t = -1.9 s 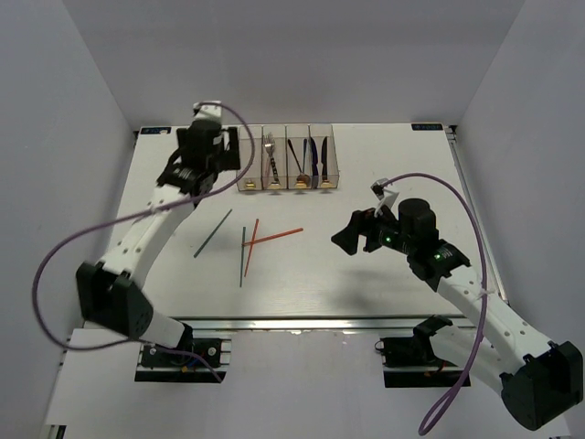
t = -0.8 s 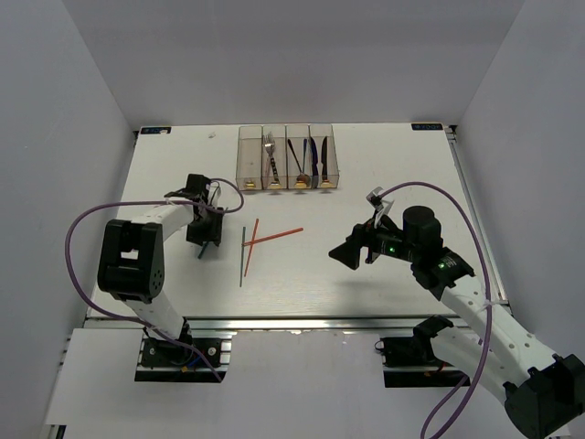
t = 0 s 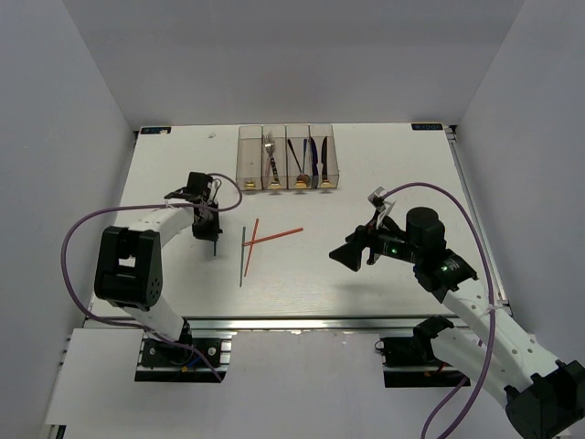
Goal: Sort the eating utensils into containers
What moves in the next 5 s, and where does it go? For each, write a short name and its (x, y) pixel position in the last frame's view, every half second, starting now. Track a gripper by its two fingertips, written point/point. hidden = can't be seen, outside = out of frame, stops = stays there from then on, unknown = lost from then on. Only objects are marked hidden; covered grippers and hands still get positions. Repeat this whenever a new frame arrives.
green chopstick: (216, 226) (253, 144) (257, 151) (261, 162) stops
orange chopstick: (273, 237) (273, 237) (273, 237) (273, 237) (273, 237) (273, 237) (275, 240) (277, 237) (246, 159) (243, 142) (245, 140)
robot's left gripper: (215, 239)/(216, 239) (253, 156)/(253, 156) (253, 161)/(256, 161) (242, 158)/(255, 157) (255, 210)/(280, 219) (276, 222)/(291, 235) (280, 232)/(287, 240) (285, 235)/(285, 235) (243, 148)/(243, 148) (245, 131)/(245, 131) (245, 129)/(245, 129)
robot's right gripper: (330, 252)/(345, 238) (329, 250)/(346, 237) (328, 250)/(346, 239) (328, 251)/(346, 240) (332, 249)/(350, 237) (338, 250)/(358, 238) (339, 250)/(359, 238) (342, 248)/(362, 235) (340, 244)/(360, 232) stops

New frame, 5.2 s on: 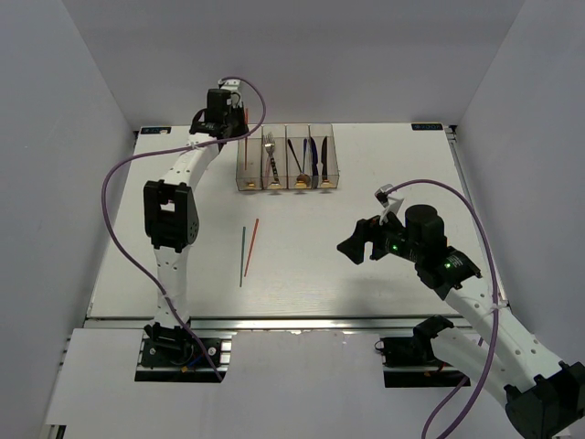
orange chopstick: (246, 139) (254, 162) stops
green chopstick: (242, 257) (242, 257) (242, 257) (242, 257) (240, 256) (234, 259) (239, 187) (239, 148) (248, 154) (245, 163) (245, 163)
robot's left gripper: (246, 129)/(246, 129) (234, 138)/(257, 136) (219, 189)/(237, 186) (231, 234)/(246, 232) (236, 241)/(243, 241) (234, 242)/(234, 242) (238, 170)/(238, 170) (238, 133)/(238, 133) (240, 137)/(250, 137) (201, 151)/(230, 143) (192, 212)/(220, 200)
robot's right gripper: (338, 245)/(359, 234) (338, 245)/(359, 235) (338, 244)/(360, 234) (337, 251)/(358, 242) (336, 252)/(357, 243) (335, 251)/(355, 242) (334, 251)/(355, 242) (333, 253)/(354, 244) (332, 254)/(353, 246) (334, 241)/(356, 234) (344, 235)/(369, 231)

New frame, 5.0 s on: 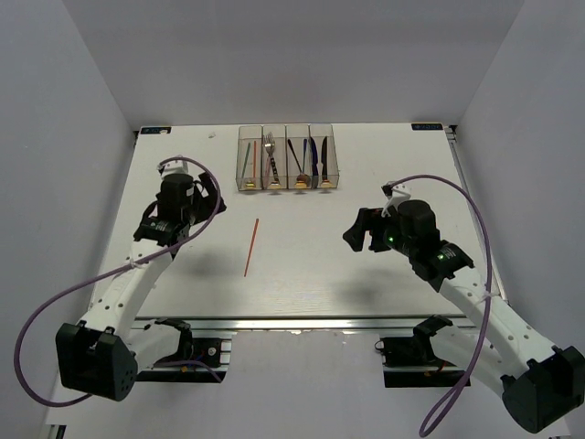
orange chopstick: (251, 247) (251, 247) (251, 247) (256, 248) (253, 248) (238, 145) (241, 139) (248, 157) stops
robot's left gripper: (193, 211)/(220, 199) (218, 225)/(245, 218) (243, 226)/(270, 224) (251, 233)/(261, 233) (254, 230)/(254, 230) (235, 125)/(235, 125) (238, 118)/(238, 118) (233, 126)/(254, 125) (185, 123)/(216, 112) (152, 217)/(183, 203) (136, 233)/(166, 214)
robot's right gripper: (344, 235)/(369, 231) (342, 235)/(367, 236) (339, 235)/(362, 235) (339, 233)/(362, 230) (342, 234)/(366, 229) (341, 232)/(365, 226) (339, 238)/(363, 233) (339, 240)/(363, 235) (345, 224)/(371, 218) (371, 212)/(403, 210) (394, 214)/(428, 214)

